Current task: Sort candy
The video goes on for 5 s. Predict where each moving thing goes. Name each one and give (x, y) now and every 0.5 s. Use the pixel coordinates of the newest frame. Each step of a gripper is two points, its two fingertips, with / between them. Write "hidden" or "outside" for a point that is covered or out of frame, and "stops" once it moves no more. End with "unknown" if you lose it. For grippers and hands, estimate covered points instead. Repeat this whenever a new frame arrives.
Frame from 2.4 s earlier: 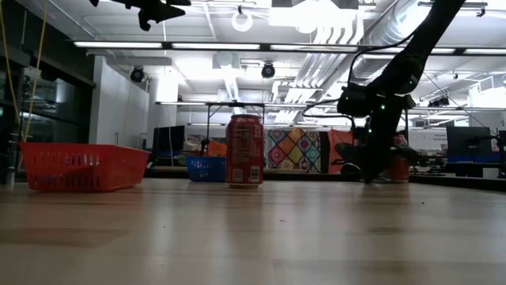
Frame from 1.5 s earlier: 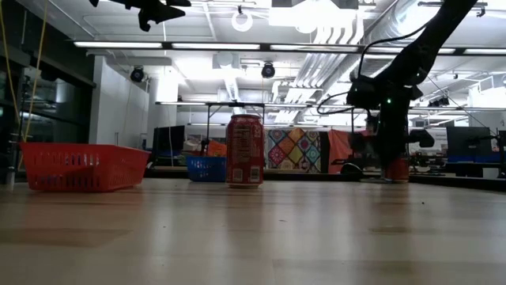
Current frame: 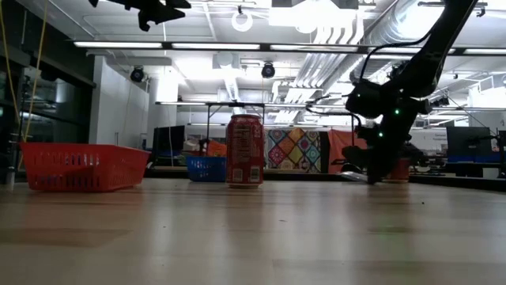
silver and blue wrapped candy bar: (361, 177) (348, 183) (338, 187) (338, 187) (338, 187) (347, 179) (345, 127) hidden hidden hidden (255, 12)
robot's left gripper: (185, 14)/(190, 7) (185, 21)/(190, 13) (184, 21)/(190, 14) (184, 21)/(189, 14) (184, 22)/(189, 14) (186, 20)/(191, 12) (225, 7)/outside outside outside outside outside
robot's right gripper: (372, 184)/(372, 184) (349, 196)/(349, 196) (358, 157)/(358, 157) (330, 135)/(330, 139) (348, 187)/(347, 186) (373, 197)/(374, 197) (372, 144)/(372, 144) (309, 48)/(309, 48) (277, 13)/(277, 13) (264, 10)/(264, 10) (270, 17)/(277, 22)

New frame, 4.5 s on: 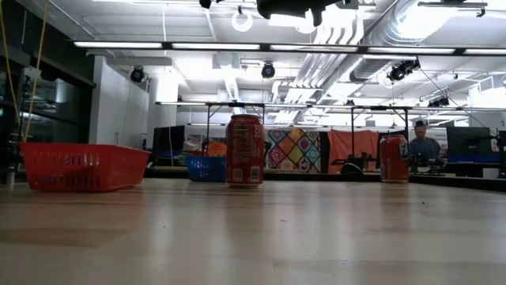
silver and blue wrapped candy bar: hidden (255, 12) (158, 70) (113, 120) (94, 144) (85, 166) stops
robot's left gripper: outside outside (157, 60)/(157, 60) (115, 110)/(115, 110) (100, 133)/(107, 130) (111, 109)/(132, 91) (171, 11)/outside (153, 8)/outside (129, 8)/outside (139, 48)/(134, 22) (141, 68)/(140, 46)
robot's right gripper: (264, 10)/(264, 10) (270, 17)/(277, 22) (308, 60)/(319, 60) (328, 83)/(339, 82) (324, 86)/(335, 87) (331, 73)/(340, 77) (351, 24)/(361, 38) (343, 15)/(354, 34) (332, 7)/(342, 28) (363, 9)/(370, 33) (411, 2)/(410, 29)

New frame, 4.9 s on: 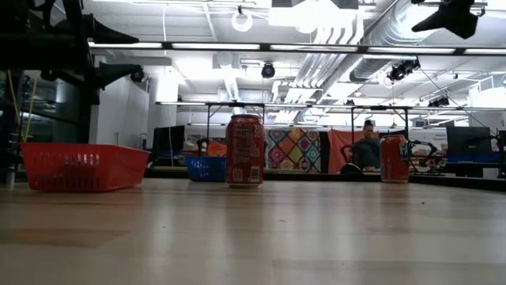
robot's left gripper: (141, 66)/(140, 43) (141, 69)/(140, 47) (141, 69)/(140, 47) (141, 69)/(140, 47) (142, 70)/(140, 48) (133, 70)/(121, 57) stops
robot's right gripper: (411, 5)/(412, 31) (394, 27)/(394, 29) (401, 46)/(401, 47) (400, 70)/(399, 71) stops

